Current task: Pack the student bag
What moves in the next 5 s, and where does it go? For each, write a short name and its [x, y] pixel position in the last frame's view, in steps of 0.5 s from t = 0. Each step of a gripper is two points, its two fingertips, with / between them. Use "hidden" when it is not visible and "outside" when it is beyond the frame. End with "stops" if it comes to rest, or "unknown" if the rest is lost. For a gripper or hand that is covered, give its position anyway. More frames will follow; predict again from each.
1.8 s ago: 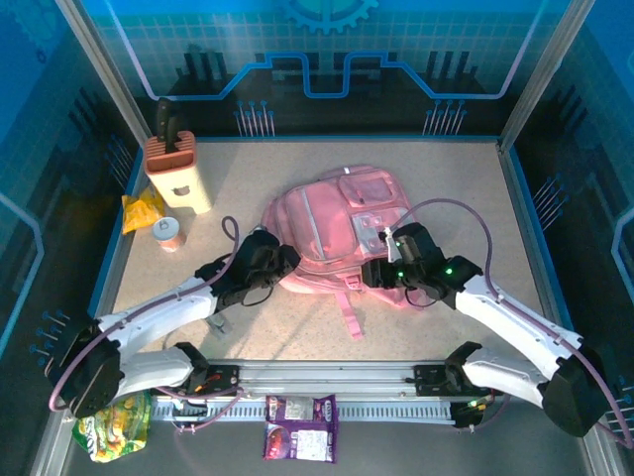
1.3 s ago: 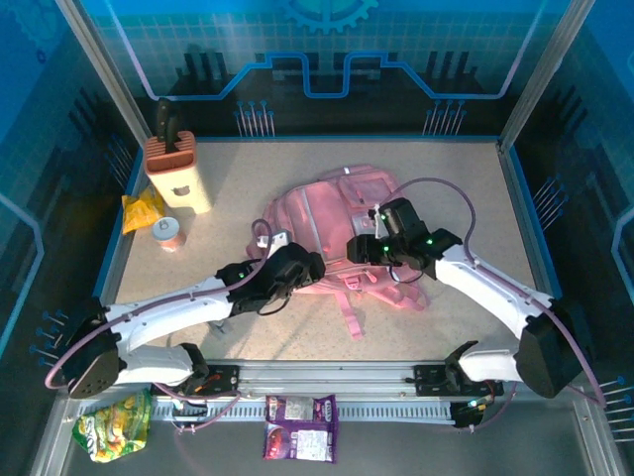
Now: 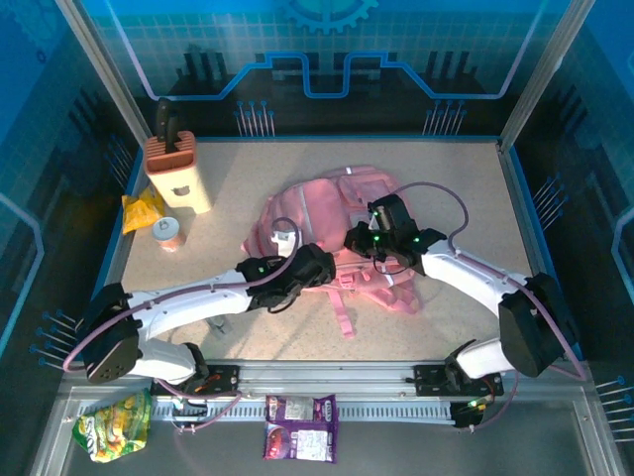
pink backpack: [334, 236] [332, 236] [331, 236] [331, 237] [331, 237] [332, 237] [336, 236] [340, 232] [345, 229] [345, 229] [348, 234]
robot's left gripper: [289, 268]/[325, 262] [298, 263]/[335, 255] [297, 260]/[330, 252] [299, 257]/[318, 254] [309, 254]/[315, 253] [313, 255]/[313, 255] [305, 256]/[305, 256] [347, 264]/[347, 264] [349, 264]/[349, 264] [350, 265]/[351, 265] [337, 262]/[337, 262]
robot's right gripper: [345, 241]/[346, 242] [343, 239]/[344, 239] [342, 236]/[342, 237] [340, 237]/[340, 237] [339, 236]/[340, 237] [342, 237]/[342, 237] [354, 235]/[355, 235] [365, 202]/[377, 208] [362, 244]/[373, 254] [356, 243]/[360, 248] [368, 247]/[368, 247]

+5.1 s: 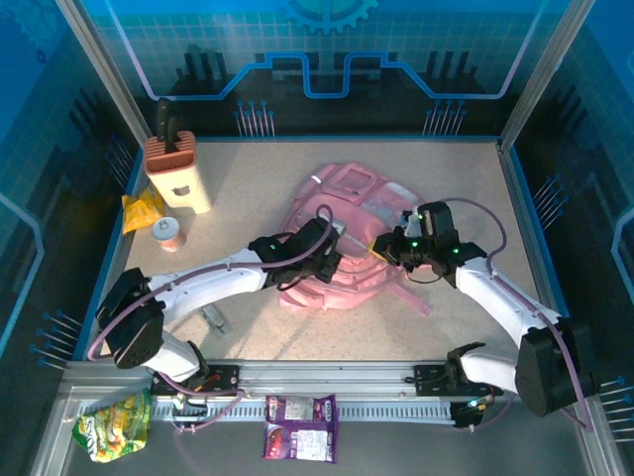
small grey stapler: [215, 319] [215, 319] [215, 319] [215, 319] [215, 319] [215, 319] [215, 319] [215, 319] [216, 318] [222, 313] [235, 309]
robot's left gripper: [330, 258]/[330, 258] [324, 259]/[324, 259] [349, 267]/[349, 267] [349, 266]/[350, 267] [333, 264]/[334, 264] [301, 251]/[301, 251] [284, 250]/[299, 252] [227, 270]/[260, 261] [192, 316]/[221, 292] [217, 317]/[244, 293] [213, 306]/[237, 281]
robot's right gripper: [372, 248]/[372, 248] [379, 231]/[383, 234] [380, 222]/[392, 234] [368, 240]/[374, 248] [373, 240]/[373, 240] [374, 237]/[375, 237] [365, 239]/[371, 243] [319, 274]/[342, 268] [290, 317]/[317, 298] [283, 311]/[312, 293] [264, 311]/[291, 288]

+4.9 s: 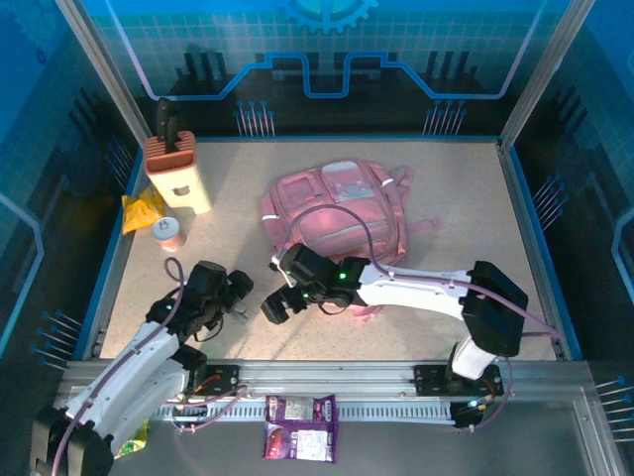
small grey stapler: [235, 309] [235, 306] [232, 305] hidden hidden [248, 297] [300, 278] [355, 268] [371, 268] [376, 268] [372, 257]
robot's left gripper: [221, 308]/[245, 284] [191, 300]/[215, 272] [183, 288]/[205, 258] [185, 287]/[206, 257] [186, 286]/[207, 257] [187, 274]/[208, 246] [219, 262]/[244, 244] [275, 257]/[304, 261] [310, 242]/[336, 261] [321, 233]/[335, 246] [330, 233]/[332, 234]
robot's right gripper: [270, 309]/[297, 287] [244, 327]/[266, 303] [238, 324]/[261, 304] [239, 320]/[257, 306] [242, 318]/[255, 307] [253, 317]/[266, 305] [309, 297]/[325, 287] [365, 288]/[382, 281] [380, 290]/[397, 286] [382, 290]/[397, 287] [378, 280]/[392, 277]

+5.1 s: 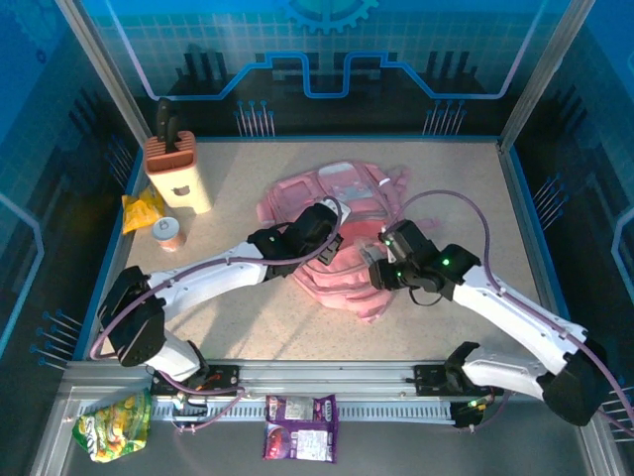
pink backpack: [337, 234] [335, 241] [335, 242] [332, 241] [333, 242] [336, 241] [349, 239] [355, 239] [360, 239] stops
small grey stapler: [371, 255] [369, 235] hidden hidden hidden hidden hidden hidden hidden hidden hidden
robot's left gripper: [330, 232]/[332, 233] [337, 241]/[339, 242] [339, 243]/[340, 243] [332, 240]/[334, 241] [315, 240]/[330, 239] [293, 240]/[307, 234] [327, 254]/[336, 250] [350, 255]/[352, 254] [356, 256]/[357, 255] stops
robot's right gripper: [376, 274]/[389, 271] [367, 251]/[384, 250] [347, 252]/[361, 253] [336, 249]/[344, 250] [359, 254]/[371, 253] [355, 266]/[372, 265] [372, 238]/[389, 239] [393, 260]/[415, 259] [372, 285]/[390, 284] [367, 277]/[383, 279] [377, 276]/[385, 276]

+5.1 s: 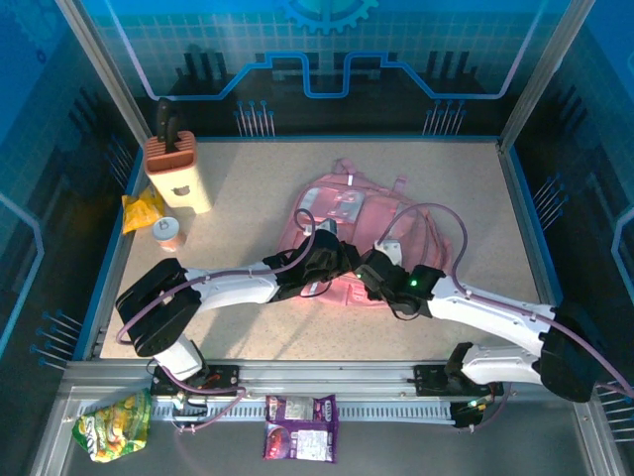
pink backpack: [362, 239] [362, 239] [352, 239] [343, 239] [339, 239] [338, 239] [334, 240] [320, 243] stops
robot's left gripper: [356, 255]/[358, 254] [355, 253]/[356, 253] [342, 246]/[343, 246] [298, 227]/[309, 224] [290, 270]/[305, 260] [319, 260]/[328, 251] [318, 253]/[318, 253] [282, 245]/[282, 245] [264, 228]/[274, 222] [272, 257]/[285, 245] [276, 254]/[284, 246]
robot's right gripper: [376, 277]/[384, 277] [394, 274]/[396, 274] [390, 276]/[390, 276] [333, 279]/[334, 279] [334, 282]/[335, 282] [334, 281]/[335, 281] [344, 277]/[344, 277] [373, 260]/[373, 260] [345, 276]/[345, 275] [338, 277]/[344, 275] [338, 274]/[340, 273]

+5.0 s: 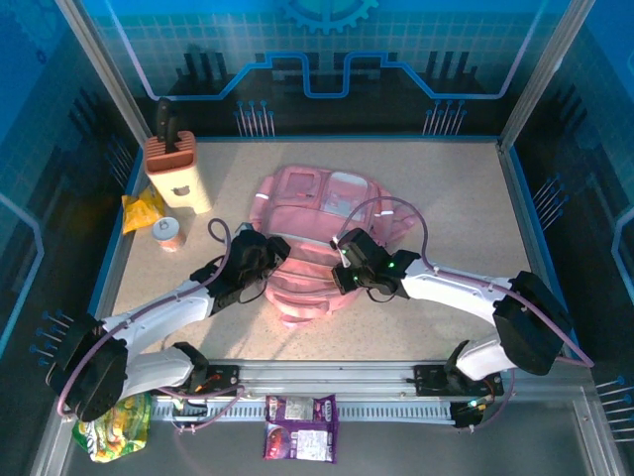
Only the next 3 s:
robot's left gripper: [276, 254]/[284, 245] [270, 244]/[272, 242] [269, 242]/[272, 240] [229, 251]/[258, 236] [192, 245]/[228, 240] [207, 224]/[240, 225] [207, 221]/[240, 221]
robot's right gripper: [338, 274]/[340, 273] [347, 265]/[348, 264] [353, 251]/[360, 248] [374, 241]/[409, 230] [419, 228]/[455, 228] [408, 227]/[441, 222] [407, 225]/[439, 220]

